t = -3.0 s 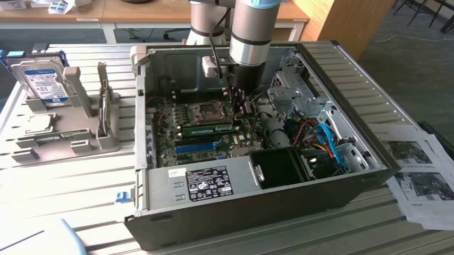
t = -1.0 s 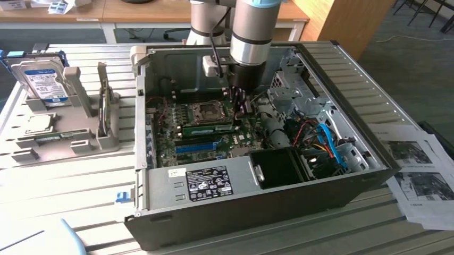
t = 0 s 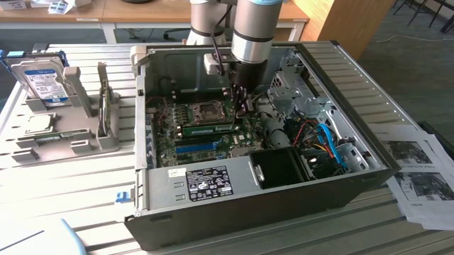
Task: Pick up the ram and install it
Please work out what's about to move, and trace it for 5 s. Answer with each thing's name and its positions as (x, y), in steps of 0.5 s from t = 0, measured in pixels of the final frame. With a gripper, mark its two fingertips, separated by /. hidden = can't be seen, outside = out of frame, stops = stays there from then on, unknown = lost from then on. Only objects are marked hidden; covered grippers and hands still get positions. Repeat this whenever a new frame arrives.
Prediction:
black robot gripper: (234, 125)/(233, 123) (233, 125)/(232, 123) (231, 125)/(230, 123) (230, 125)/(229, 123) (228, 125)/(228, 123) (227, 125)/(227, 122) (227, 124)/(226, 122) (226, 124)/(226, 122) (223, 124)/(223, 122) (219, 125)/(218, 123) (215, 125)/(215, 123)

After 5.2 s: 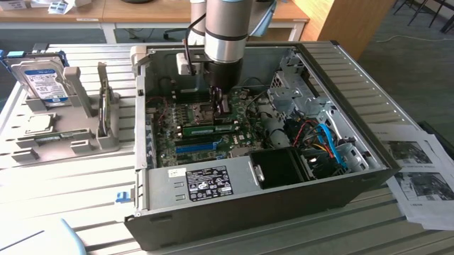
black robot gripper: (214, 125)/(214, 123) (214, 125)/(213, 123) (214, 125)/(213, 123) (214, 124)/(213, 122) (214, 124)/(213, 122) (210, 124)/(209, 122) (206, 125)/(205, 123) (201, 125)/(201, 123) (197, 126)/(197, 124) stops

